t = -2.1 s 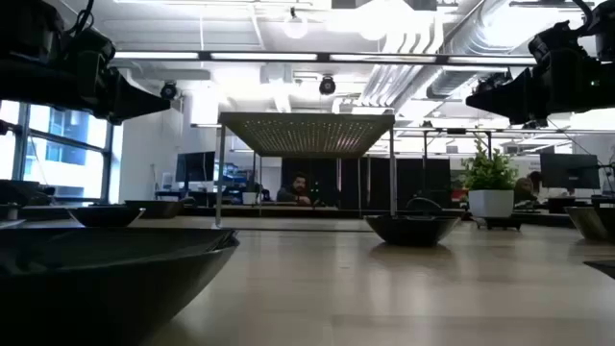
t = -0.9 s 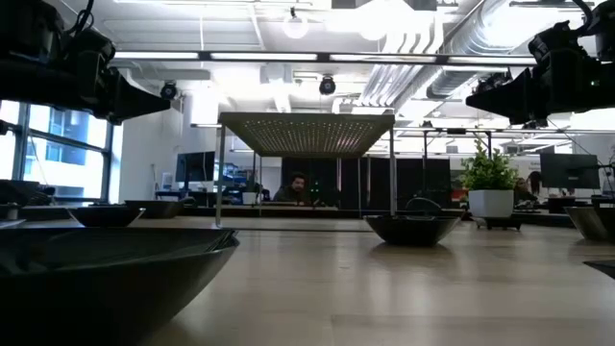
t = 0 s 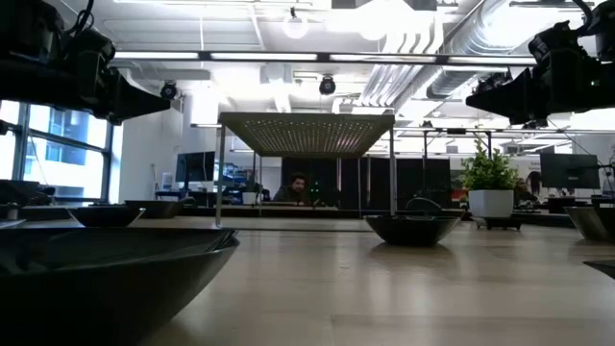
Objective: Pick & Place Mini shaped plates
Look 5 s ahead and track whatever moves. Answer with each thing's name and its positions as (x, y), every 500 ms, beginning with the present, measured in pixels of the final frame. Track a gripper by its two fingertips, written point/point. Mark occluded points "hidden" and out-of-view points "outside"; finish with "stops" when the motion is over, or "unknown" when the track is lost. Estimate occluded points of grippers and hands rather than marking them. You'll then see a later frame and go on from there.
robot's left gripper: (169, 110)/(169, 110) (169, 104)/(169, 104) (169, 104)/(169, 104) (169, 104)/(169, 104) (169, 105)/(169, 105) (169, 108)/(169, 108) (169, 115)/(169, 115) (170, 122)/(170, 122) stops
robot's right gripper: (466, 104)/(466, 104) (466, 98)/(466, 98) (470, 45)/(470, 45) (468, 99)/(468, 99) (552, 156)/(555, 160) (556, 185)/(549, 189) (562, 193)/(552, 194) (577, 199)/(569, 201) (595, 205)/(582, 208) (582, 209)/(574, 211) (594, 213)/(590, 215)

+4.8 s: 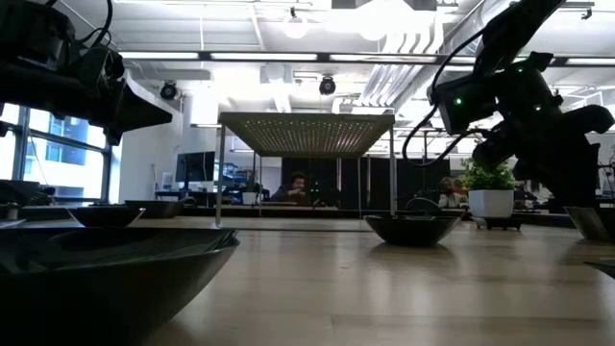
black square mini dish: (604, 224) (603, 223) (574, 180) (489, 92) (361, 62) (322, 109) (316, 117) (316, 118) hidden hidden hidden
robot's left gripper: (170, 122)/(170, 122) (170, 122)/(170, 122) (170, 122)/(170, 122) (170, 122)/(170, 122) (170, 124)/(170, 124) (170, 123)/(170, 123) (170, 123)/(170, 123) (170, 124)/(170, 124) (170, 121)/(170, 121) (170, 123)/(170, 123) (196, 124)/(196, 124)
robot's right gripper: (596, 213)/(587, 216) (594, 212)/(593, 212) (551, 166)/(551, 166) (473, 79)/(473, 80) (363, 66)/(363, 67) (336, 111)/(337, 112) (327, 113)/(327, 114) (324, 117)/(324, 118) (323, 115)/(327, 120) (334, 54)/(335, 55) (334, 60)/(334, 60)

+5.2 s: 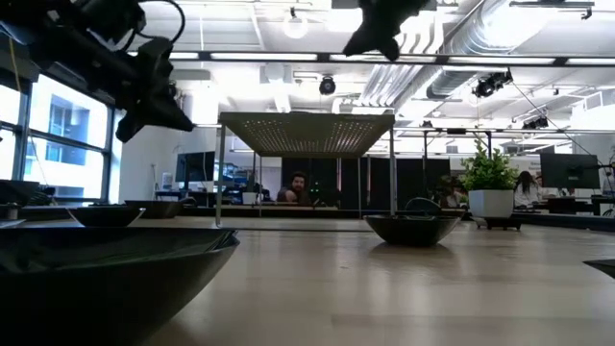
robot's left gripper: (192, 129)/(192, 129) (155, 161)/(159, 157) (149, 168)/(154, 164) (146, 177)/(146, 176) (139, 183)/(145, 177) (133, 200)/(139, 193) (133, 202)/(139, 196) (135, 212)/(138, 206) (130, 218)/(133, 212) (132, 214)/(135, 207) (134, 209)/(134, 209)
robot's right gripper: (346, 54)/(346, 54) (389, 37)/(389, 38) (393, 34)/(393, 34) stops

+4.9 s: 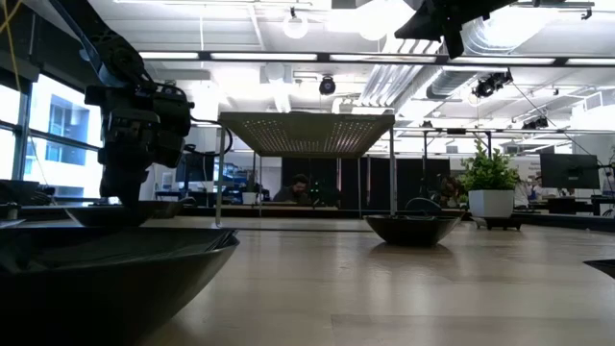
black oval mini dish: (110, 217) (113, 215) (116, 213) (125, 205) (146, 169) (173, 95) (227, 40) (279, 79) hidden hidden hidden
robot's left gripper: (134, 209)/(134, 208) (133, 212)/(134, 208) (129, 213)/(130, 205) (129, 211)/(129, 210) (152, 168)/(152, 168) (164, 111)/(164, 110) (230, 38)/(230, 38) (277, 80)/(277, 80) (294, 121)/(294, 121) (299, 126)/(299, 126) (298, 133)/(298, 133)

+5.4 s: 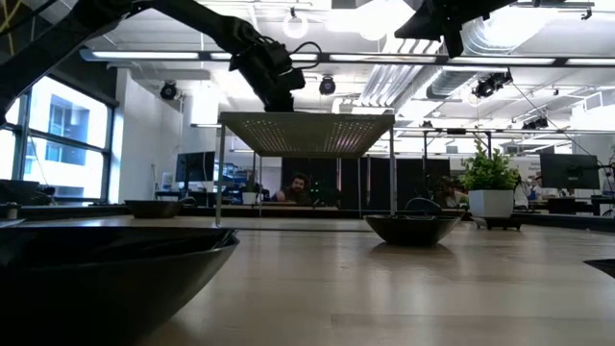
robot's left gripper: (299, 133)/(300, 132) (295, 106)/(295, 106) (281, 68)/(281, 68) (270, 82)/(270, 82) (238, 65)/(238, 65) (227, 72)/(227, 72) stops
robot's right gripper: (394, 36)/(394, 36) (394, 36)/(394, 36) (408, 69)/(408, 69) (399, 100)/(399, 101) (470, 151)/(474, 152) (529, 118)/(526, 132) outside outside outside outside outside

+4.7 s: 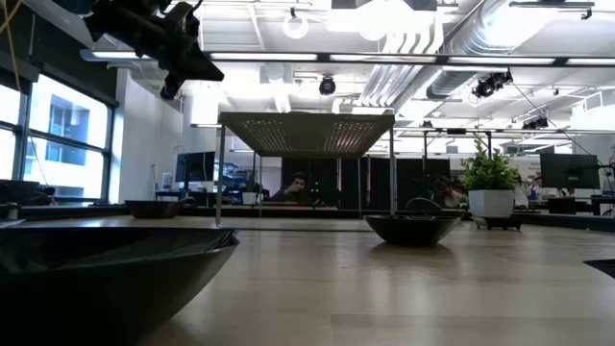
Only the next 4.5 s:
shallow black mini plate: hidden (581, 71) (428, 70) (306, 72) (308, 93) (309, 110) stops
robot's right gripper: outside outside (386, 27)/(386, 27) (317, 71)/(317, 71) (328, 103)/(328, 103) (326, 101)/(331, 107) (357, 56)/(360, 62) (410, 85)/(410, 85) (472, 146)/(479, 157) (447, 183)/(459, 200)

